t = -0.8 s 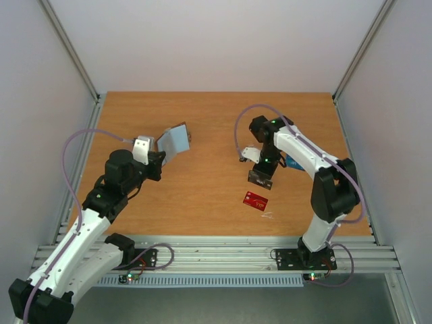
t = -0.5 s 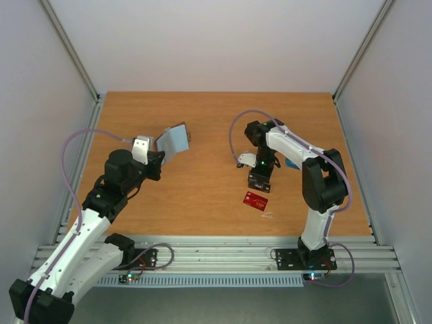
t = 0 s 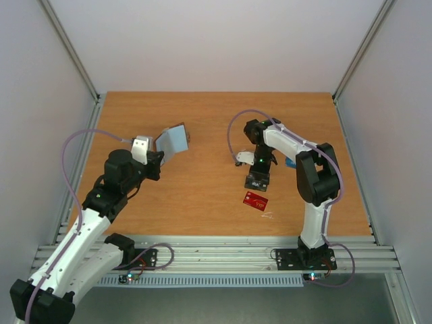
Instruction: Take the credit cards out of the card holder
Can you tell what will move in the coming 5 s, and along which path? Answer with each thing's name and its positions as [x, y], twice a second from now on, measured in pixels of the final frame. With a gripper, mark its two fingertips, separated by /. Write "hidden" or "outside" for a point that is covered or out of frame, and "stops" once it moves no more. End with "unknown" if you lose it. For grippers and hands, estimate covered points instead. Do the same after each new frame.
brown card holder with light blue sleeves: [171, 142] [171, 142] [175, 142] [188, 141] [188, 138] [187, 138] [173, 138] [186, 141] [193, 142] stops
black credit card: hidden hidden hidden [183, 144] [185, 141] [182, 141] [166, 141] [180, 145] [189, 147] [190, 148] [193, 148]
robot's left gripper: [161, 153]/[162, 153] [161, 153]/[162, 153] [164, 154]/[165, 154] [177, 151]/[177, 151] [180, 149]/[181, 149] [179, 147]/[179, 148] [151, 151]/[151, 151] [178, 152]/[179, 152] [183, 153]/[183, 154] stops
robot's right gripper: [258, 179]/[258, 179] [260, 172]/[260, 171] [263, 145]/[264, 137] [206, 142]/[212, 129] [187, 157]/[194, 142] [200, 145]/[211, 129] [207, 147]/[216, 135] [189, 159]/[192, 146] [202, 153]/[202, 145] [199, 151]/[199, 151] [204, 152]/[204, 152]

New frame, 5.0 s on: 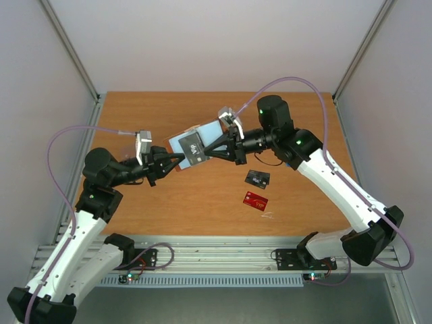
brown card holder with light blue sleeves: [196, 143] [197, 145] [193, 148] [184, 156] [184, 156] [184, 156] [194, 165] [193, 178] [190, 181] stops
black credit card: [194, 148] [210, 144] [240, 137] [261, 177] [259, 179] stops
robot's left gripper: [183, 153]/[184, 156] [183, 153]/[183, 153] [179, 154]/[180, 155] [173, 163]/[173, 163] [172, 163]/[172, 163] [172, 163]/[172, 163] [184, 170]/[184, 170] [169, 172]/[186, 175] [128, 160]/[153, 157] [124, 162]/[150, 162] [120, 161]/[146, 158]
robot's right gripper: [205, 152]/[205, 152] [220, 147]/[220, 147] [250, 141]/[250, 141] [267, 175]/[267, 175] [265, 178]/[265, 178] [266, 177]/[266, 172] [273, 153]/[274, 142] [273, 147]/[281, 134] [275, 152]/[299, 137] [283, 164]/[308, 157] [286, 159]/[309, 154]

